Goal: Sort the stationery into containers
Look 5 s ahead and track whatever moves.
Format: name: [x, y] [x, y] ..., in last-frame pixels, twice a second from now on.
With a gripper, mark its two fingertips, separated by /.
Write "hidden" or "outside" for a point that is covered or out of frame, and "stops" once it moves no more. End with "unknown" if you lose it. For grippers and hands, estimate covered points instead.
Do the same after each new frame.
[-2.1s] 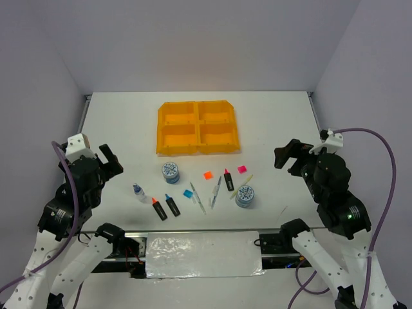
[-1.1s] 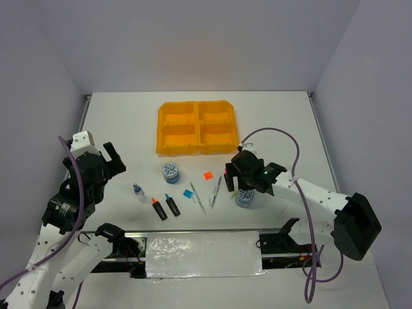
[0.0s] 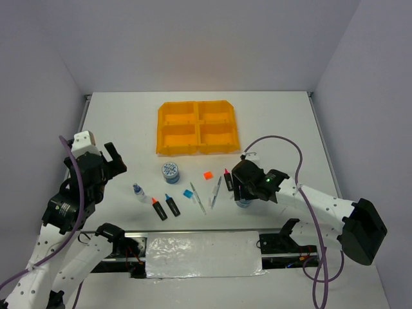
blue jar with patterned lid: [244, 197] [228, 165] [214, 130] [207, 104] [207, 107] [208, 110] stops
blue jar with patterned lid: [171, 173] [171, 173] [171, 173] [171, 173] [171, 173] [171, 173] [171, 173] [171, 173] [171, 165] [192, 128] [226, 93]
robot's right gripper: [237, 195]/[253, 193] [229, 177]/[245, 175] [203, 108]/[218, 106] [200, 104]/[214, 100] [199, 110]/[216, 105] [192, 107]/[212, 103] [165, 169]/[184, 160] [162, 172]/[181, 164] [160, 175]/[174, 168] [193, 112]/[208, 111] [218, 90]/[232, 90]

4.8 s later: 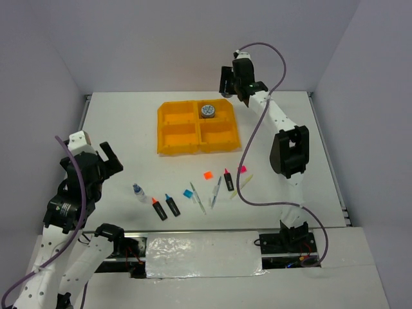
blue jar with patterned lid: [227, 89] [224, 98] [225, 110] [225, 111] [225, 112] [225, 112] [225, 112] [225, 112] [225, 112] hidden hidden
small clear bottle with blue top: [140, 192] [140, 192] [140, 192] [140, 192] [140, 192] [140, 192] [140, 192] [140, 192] [143, 178] [173, 111] [176, 93]
robot's right gripper: [220, 87]/[235, 88] [218, 99]/[232, 98] [220, 113]/[233, 113] [220, 112]/[234, 112] [217, 107]/[236, 108] [177, 144]/[195, 134] [139, 192]/[151, 176] [131, 193]/[139, 183] [130, 184]/[135, 179] [174, 101]/[179, 102] [176, 84]/[180, 86]

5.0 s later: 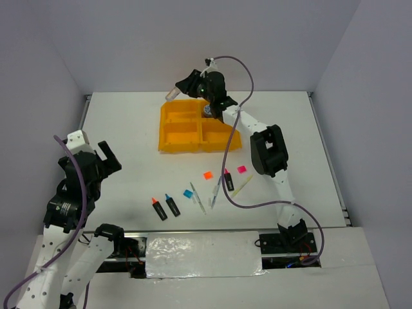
small clear bottle with blue top: [176, 91] [181, 109] [184, 112] [184, 117] stops
black highlighter with pink tip: [229, 180] [229, 180] [229, 180] [229, 180] [229, 180] [229, 180] [229, 180] [229, 180] [231, 172] [265, 164] [289, 166]
robot's left gripper: [88, 164]/[112, 154] [89, 164]/[113, 154] [89, 164]/[113, 154] [89, 164]/[114, 154] [90, 164]/[115, 155] [90, 164]/[115, 155] [92, 164]/[116, 155] [92, 164]/[116, 155] [95, 163]/[119, 154] [177, 144]/[198, 149] [240, 155]/[252, 171]
robot's right gripper: [176, 85]/[180, 86] [180, 102]/[184, 103] [177, 95]/[191, 98] [200, 79]/[220, 80] [231, 161]/[244, 160] [223, 176]/[234, 174] [225, 182]/[234, 180] [226, 181]/[232, 180] [226, 176]/[232, 175] [266, 154]/[272, 155] [285, 166]/[292, 168]

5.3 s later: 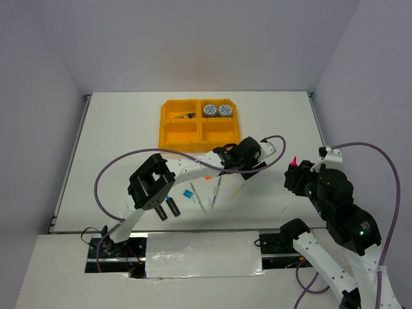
black highlighter with pink tip: [292, 171] [291, 173] [290, 173] [288, 173] [270, 174] [233, 184] [211, 186] [206, 182] [202, 181] [200, 181] [200, 178]
robot's left gripper: [241, 156]/[250, 171] [238, 156]/[246, 168] [239, 162]/[245, 171] [241, 164]/[244, 169] [234, 143]/[240, 146] [200, 136]/[205, 139] [199, 153]/[202, 158] [196, 147]/[198, 152] [199, 149]/[200, 154] stops
robot's right gripper: [287, 172]/[293, 173] [286, 173]/[293, 174] [285, 174]/[292, 174] [284, 173]/[291, 174] [268, 174]/[274, 173] [228, 183]/[231, 181] [207, 184]/[208, 181] [203, 183]/[204, 179] [199, 183]/[200, 179] [197, 181]/[198, 177] [197, 178]/[198, 174]

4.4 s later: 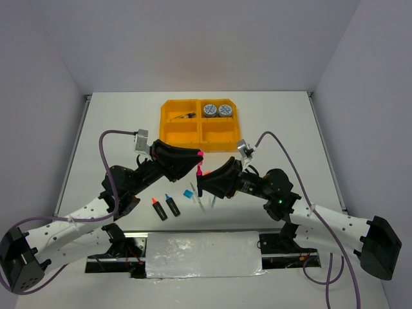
black highlighter with pink tip: [200, 182] [200, 178] [199, 175] [197, 172] [194, 169] [194, 170] [195, 167] [195, 163] [192, 160] [195, 159] [197, 164]
pink highlighter cap: [200, 158] [200, 159] [199, 159] [197, 158] [195, 156] [195, 156] [195, 154] [195, 151] [191, 148] [193, 147] [196, 154]
robot's left gripper: [200, 151]/[201, 155] [200, 152]/[202, 157] [199, 152]/[200, 157] [197, 151]/[198, 155] [196, 149]/[198, 154] [194, 151]/[196, 158] [195, 153]/[200, 169] [194, 150]/[199, 161] [195, 150]/[198, 155] [200, 149]/[203, 153] [203, 156]/[205, 161]
robot's right gripper: [197, 183]/[198, 179] [197, 179]/[198, 175] [197, 177]/[198, 172] [195, 173]/[196, 169] [192, 171]/[194, 165] [191, 172]/[193, 166] [193, 170]/[195, 164] [191, 165]/[194, 159] [188, 165]/[193, 159] [191, 163]/[196, 157] [189, 173]/[201, 156]

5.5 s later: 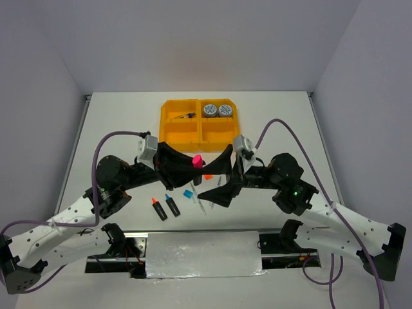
black highlighter with pink tip: [198, 172] [196, 174] [196, 175] [196, 174] [196, 173] [198, 175] [199, 177] [200, 175] [200, 171] [194, 164] [193, 163]
pink highlighter cap: [198, 162] [195, 164] [195, 165] [195, 164] [194, 164] [196, 166] [198, 168] [200, 167] [199, 162] [193, 154] [191, 152]
robot's left gripper: [204, 163]/[205, 170] [203, 165]/[204, 172] [204, 167]/[204, 174] [205, 163]/[206, 175] [200, 160]/[203, 179] [192, 145]/[200, 173] [202, 153]/[205, 174] [208, 161]/[209, 166] [209, 156]/[209, 161] [206, 149]/[208, 154] [204, 148]/[206, 152]
robot's right gripper: [197, 194]/[197, 172] [193, 192]/[190, 177] [190, 184]/[189, 180] [190, 181]/[190, 178] [190, 179]/[191, 176] [194, 181]/[194, 178] [194, 184]/[194, 181] [195, 183]/[195, 180] [197, 177]/[197, 174] [191, 171]/[190, 168] [191, 170]/[190, 167]

